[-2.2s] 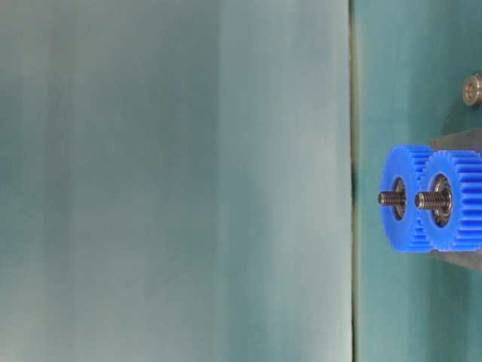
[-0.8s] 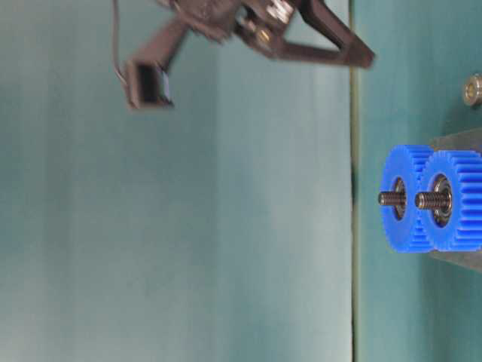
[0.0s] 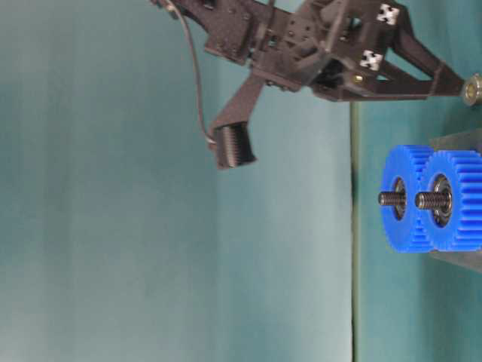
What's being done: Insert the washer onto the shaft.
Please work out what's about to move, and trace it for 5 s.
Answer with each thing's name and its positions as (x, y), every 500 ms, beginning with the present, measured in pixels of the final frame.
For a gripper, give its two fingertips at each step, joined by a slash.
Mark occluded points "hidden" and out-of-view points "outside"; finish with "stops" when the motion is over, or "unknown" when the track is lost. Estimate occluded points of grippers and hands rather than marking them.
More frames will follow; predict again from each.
metal washer: (473, 90) (473, 90) (473, 90) (473, 90) (433, 96) (349, 176) (362, 193) (372, 196) (380, 198) (384, 198) (388, 198)
robot's right gripper: outside/(445, 98) outside/(473, 96) outside/(478, 94) outside (457, 101)/(441, 103) (375, 186)/(364, 185) (391, 206)/(379, 203) (399, 209)/(387, 205) (409, 207)/(396, 204) stops

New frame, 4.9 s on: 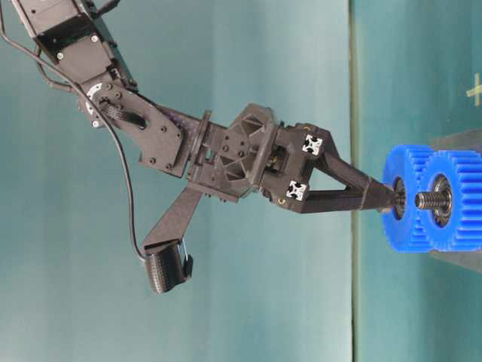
metal washer: (386, 198) (397, 198) (397, 198) (397, 198) (397, 198) (397, 198) (397, 198) (397, 198) (397, 198) hidden hidden
metal washer: hidden hidden hidden hidden hidden hidden hidden hidden (447, 84) (433, 127) (420, 170)
robot's right gripper: (412, 209)/(399, 205) (416, 211)/(391, 202) (398, 133)/(373, 140) outside/(451, 80) outside outside outside outside (469, 94)/(451, 98) (405, 188)/(392, 184) (433, 200)/(418, 195)

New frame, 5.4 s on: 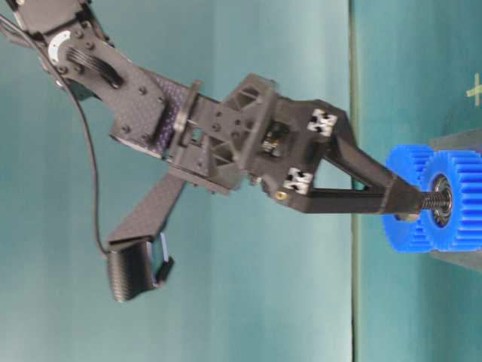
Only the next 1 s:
metal washer: (409, 203) (416, 202) (424, 201)
robot's right gripper: (444, 212)/(427, 208) (453, 209)/(435, 205) (458, 208)/(440, 204)

